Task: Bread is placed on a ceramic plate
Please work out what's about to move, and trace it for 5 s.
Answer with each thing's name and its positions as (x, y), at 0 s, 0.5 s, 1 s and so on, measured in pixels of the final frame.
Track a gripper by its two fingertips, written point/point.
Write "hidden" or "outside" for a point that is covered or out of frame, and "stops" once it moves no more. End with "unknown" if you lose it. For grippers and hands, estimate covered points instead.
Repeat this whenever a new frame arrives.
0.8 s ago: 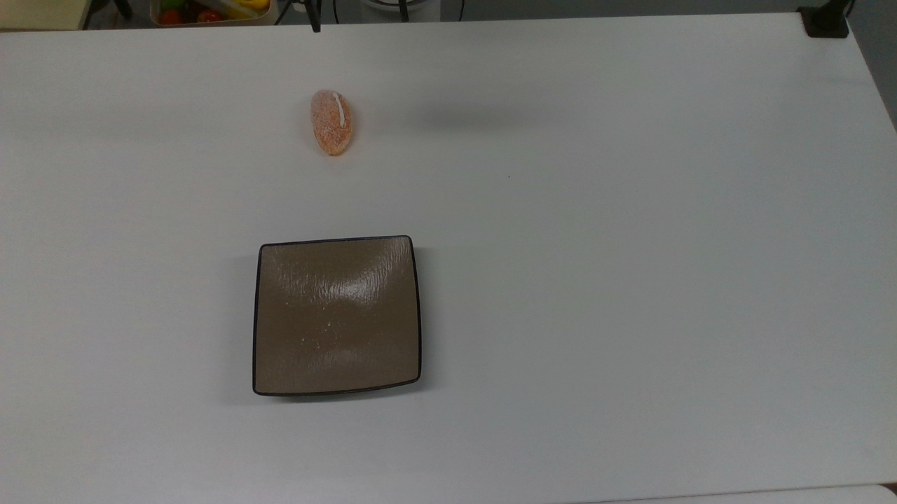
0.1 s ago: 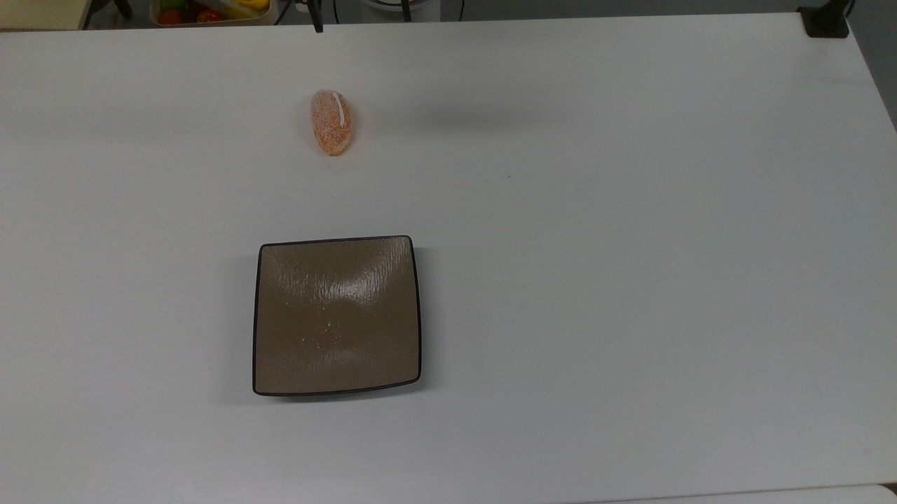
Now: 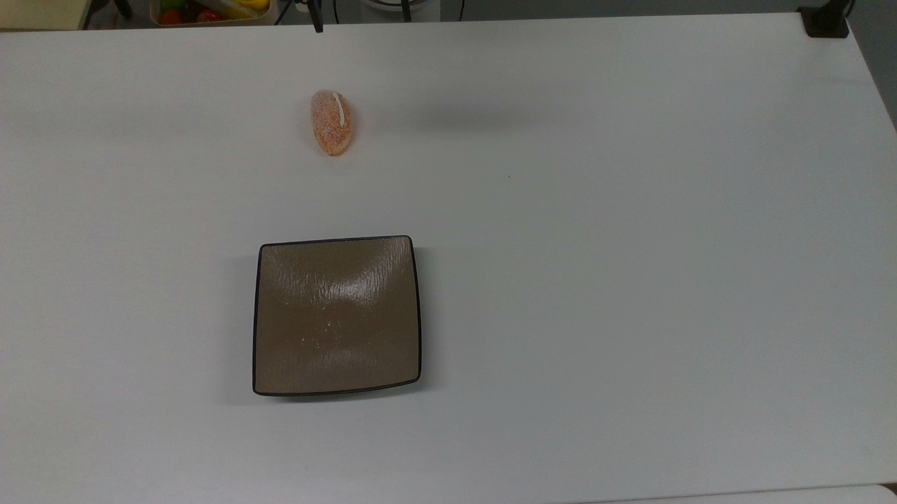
gripper: (322, 28)/(402, 18) (323, 28)/(403, 18) (318, 31)/(394, 22) (291, 38)/(362, 35) (296, 44)/(360, 41) (303, 71)/(361, 61) (309, 101)/(364, 92) (304, 111)/(359, 103) (306, 123)/(360, 115) (317, 126)/(351, 121) (321, 109)/(334, 108)

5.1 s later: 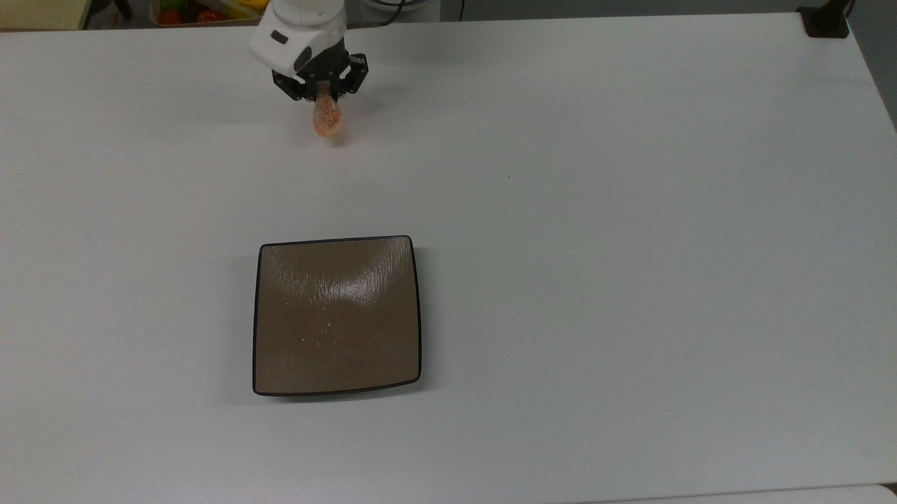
oval bread roll: (327, 108) (313, 69) (319, 47) (333, 72) (313, 173) (311, 258) (335, 303) (344, 316) stops
gripper: (319, 107)/(331, 105) (305, 70)/(320, 68) (310, 51)/(329, 48) (327, 79)/(347, 75) (305, 174)/(328, 171) (301, 265)/(326, 263) (323, 310)/(351, 307) (312, 316)/(370, 310) (305, 311)/(376, 303) (286, 205)/(364, 196) (274, 45)/(354, 39)

